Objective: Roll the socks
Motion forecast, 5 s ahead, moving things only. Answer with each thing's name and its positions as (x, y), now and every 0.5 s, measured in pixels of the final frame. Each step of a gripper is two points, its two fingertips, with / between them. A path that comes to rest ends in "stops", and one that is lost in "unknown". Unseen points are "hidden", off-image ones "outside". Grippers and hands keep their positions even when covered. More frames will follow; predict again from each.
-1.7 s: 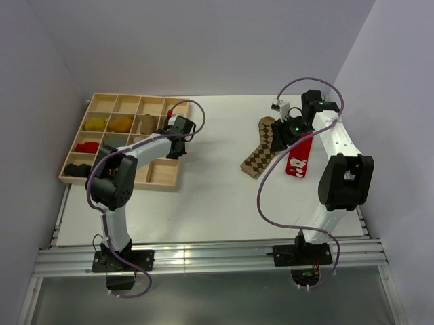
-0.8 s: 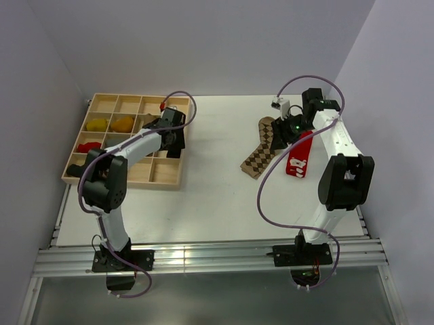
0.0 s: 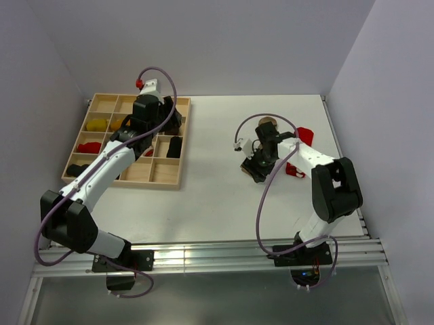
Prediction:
brown argyle sock: (262, 149) (262, 149) (262, 149) (253, 158) (240, 171) (238, 175) (239, 176) (239, 176) (242, 174) (243, 170) (244, 169)
robot's left gripper: (168, 118)/(180, 116) (168, 120)/(181, 117) (169, 119)/(181, 117) (172, 128)/(180, 127) (192, 147)/(197, 148) (216, 185)/(224, 192) (223, 194)/(230, 202) (228, 194)/(232, 198) (234, 196)/(234, 196) (238, 191)/(238, 191) (240, 190)/(240, 190)
robot's right gripper: (256, 181)/(261, 172) (250, 176)/(255, 166) (249, 178)/(254, 169) (247, 176)/(248, 174) (232, 194)/(232, 193) (233, 204)/(233, 203) (236, 203)/(236, 203) (237, 204)/(237, 204) (235, 196)/(238, 193) (256, 165)/(261, 162) (263, 182)/(268, 171)

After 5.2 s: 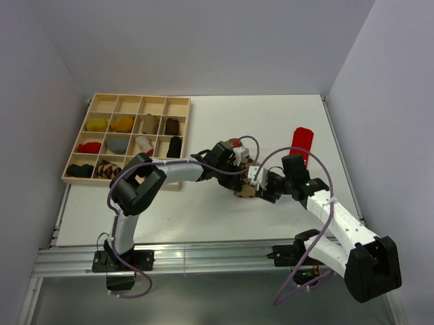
brown argyle sock: (245, 169) (245, 169) (245, 169) (240, 169) (233, 168) (233, 171) (236, 173) (237, 174) (237, 177) (237, 180) (236, 182)
robot's left gripper: (240, 190)/(240, 190) (240, 190)/(240, 190) (240, 191)/(240, 191) (232, 192)/(235, 192) (203, 166)/(209, 166) (219, 180)/(228, 186) (232, 181)/(239, 190) (234, 187)/(238, 192) (238, 191)/(238, 191) (237, 196)/(237, 196) (238, 199)/(238, 199)
robot's right gripper: (257, 195)/(259, 182) (251, 204)/(250, 193) (250, 199)/(248, 190) (245, 195)/(245, 193) (235, 191)/(235, 190) (237, 192)/(237, 191) (241, 197)/(241, 197) (241, 196)/(242, 195) (244, 182)/(248, 178) (257, 183)/(262, 173) (249, 212)/(248, 196)

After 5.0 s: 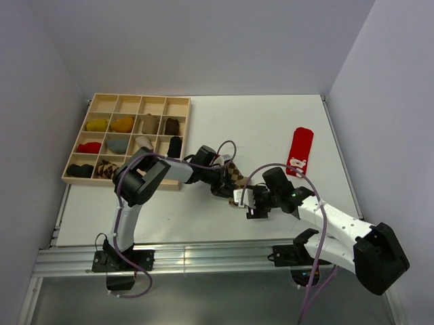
brown argyle sock: (236, 182) (236, 182) (233, 181) (234, 182) (235, 183) (236, 183) (239, 185) (243, 188) (237, 192) stops
robot's left gripper: (237, 199)/(237, 199) (237, 199)/(237, 199) (228, 189)/(233, 187) (205, 179)/(211, 180) (223, 190)/(232, 196) (234, 192)/(241, 200) (241, 196)/(241, 196) (245, 194)/(245, 194) (235, 198)/(235, 198) (235, 201)/(235, 201) (236, 202)/(236, 202)
robot's right gripper: (249, 212)/(247, 196) (243, 205)/(243, 199) (244, 201)/(244, 198) (244, 200)/(244, 198) (240, 200)/(240, 199) (242, 199)/(242, 198) (246, 201)/(247, 200) (257, 189)/(263, 182) (257, 180)/(262, 170) (251, 212)/(249, 197) (247, 216)/(244, 200)

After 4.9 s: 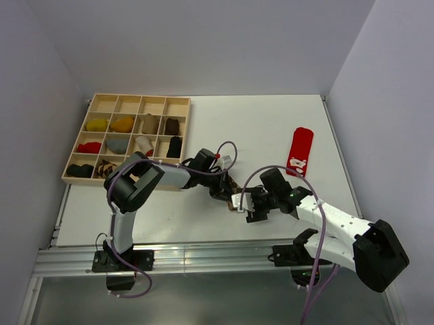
brown argyle sock: (235, 194) (235, 194) (230, 189) (234, 188) (239, 191) (239, 192) (241, 192) (241, 193) (241, 193) (242, 194) (244, 194)
robot's left gripper: (236, 202)/(236, 202) (236, 202)/(236, 202) (220, 192)/(224, 192) (219, 181)/(221, 181) (230, 175)/(231, 175) (215, 175)/(222, 173) (214, 179)/(222, 182) (242, 206)/(249, 217) (238, 201)/(243, 212) (241, 201)/(245, 212) (245, 209)/(245, 209)
robot's right gripper: (248, 215)/(245, 198) (243, 205)/(242, 200) (243, 201)/(243, 197) (247, 205)/(246, 201) (245, 209)/(244, 205) (247, 207)/(247, 206) (249, 207)/(249, 206) stops

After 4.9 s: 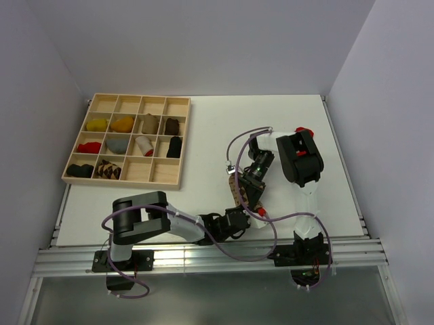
robot's left gripper: (245, 209)/(245, 209) (244, 208)/(244, 208) (249, 207)/(249, 207) (244, 204)/(244, 204) (242, 203)/(242, 203) (241, 202)/(241, 202) (237, 200)/(241, 198) (220, 176)/(225, 176) (213, 180)/(222, 185) (238, 187)/(247, 199) (242, 194)/(248, 204)
robot's right gripper: (251, 208)/(252, 207) (250, 185)/(253, 181) (260, 181)/(264, 174) (263, 192)/(266, 177) (256, 215)/(253, 196) (251, 210)/(248, 196) (249, 201)/(248, 195) (250, 200)/(249, 195) (249, 198)/(249, 195) (251, 202)/(251, 200) (252, 203)/(252, 201)

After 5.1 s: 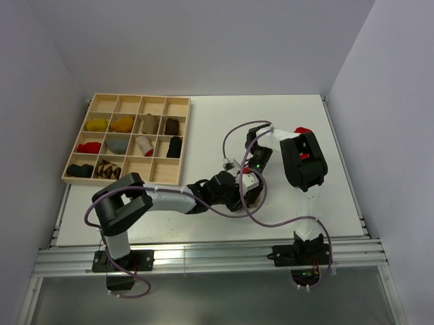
brown argyle sock: (248, 193) (250, 192) (250, 189) (249, 187) (247, 187) (246, 187) stops
robot's left gripper: (243, 197)/(247, 202) (245, 193)/(248, 197) (248, 188)/(250, 190) (246, 187)/(249, 188) (245, 188)/(247, 188) (244, 188)/(247, 188) (245, 187)/(247, 187) (231, 182)/(237, 182) (214, 174)/(222, 176) (225, 187)/(234, 196) (231, 178)/(243, 194)
robot's right gripper: (252, 203)/(252, 200) (251, 188)/(252, 182) (266, 184)/(269, 173) (264, 196)/(267, 178) (255, 201)/(255, 182) (253, 199)/(252, 181) (252, 193)/(251, 184) (248, 191)/(248, 184) stops

